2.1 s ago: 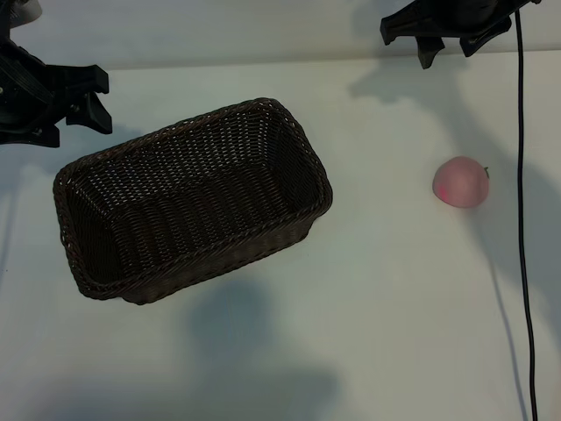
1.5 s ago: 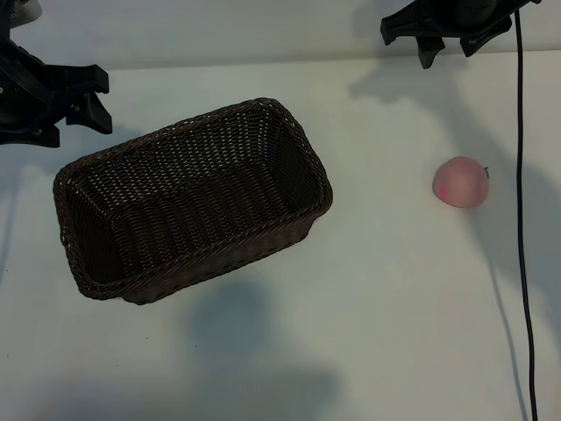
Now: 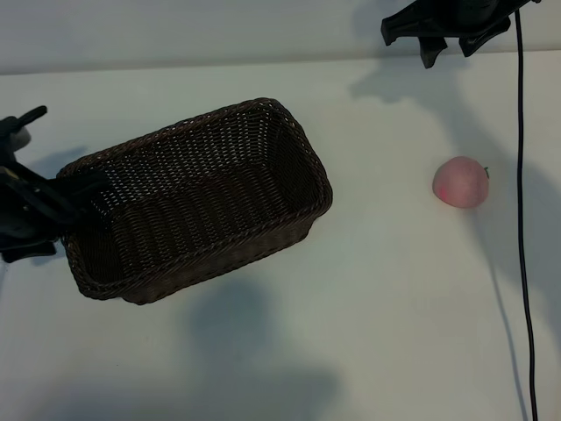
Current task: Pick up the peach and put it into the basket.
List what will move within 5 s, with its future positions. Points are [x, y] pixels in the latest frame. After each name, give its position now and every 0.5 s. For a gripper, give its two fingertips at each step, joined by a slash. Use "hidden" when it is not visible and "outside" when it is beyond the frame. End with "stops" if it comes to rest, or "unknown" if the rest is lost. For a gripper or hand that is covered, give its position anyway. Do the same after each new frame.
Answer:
dark brown wicker basket: [192, 201] [204, 195] [217, 188] [229, 182] [235, 154] [267, 147] [290, 148] stops
robot's left gripper: [56, 247]/[97, 226] [81, 250]/[112, 233] [95, 243]/[101, 239] [133, 223]/[139, 219] [142, 169]/[148, 167] [183, 136]/[189, 134] [200, 150]/[205, 149] [194, 147]/[214, 141] [156, 130]/[198, 121] [91, 106]/[138, 102] [87, 112]/[134, 108]
robot's right gripper: [426, 61]/[461, 52] [426, 62]/[461, 51] [426, 62]/[460, 51] [426, 62]/[460, 51] [426, 62]/[460, 51] [426, 62]/[460, 51] [427, 62]/[460, 52] [427, 62]/[460, 52] [427, 62]/[460, 52] [427, 62]/[461, 51] [457, 15]/[497, 6]

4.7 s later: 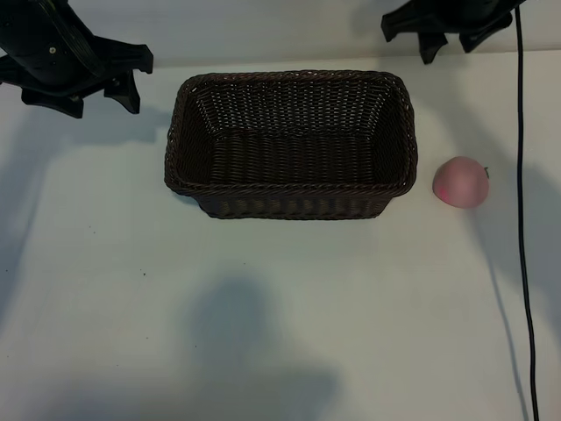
pink peach: [461, 182] [461, 182] [461, 182] [462, 183] [462, 182] [448, 173] [401, 162] [354, 152] [318, 146] [317, 157] [317, 159]
robot's right gripper: [425, 57]/[461, 47] [497, 30]/[538, 24] [472, 130]/[507, 127] [461, 162]/[494, 160] [458, 179]/[466, 179] [466, 128]/[469, 128] [448, 78]/[451, 78] [321, 106]/[324, 106] [311, 137]/[327, 132] [325, 97]/[360, 86] [403, 59]/[438, 53]

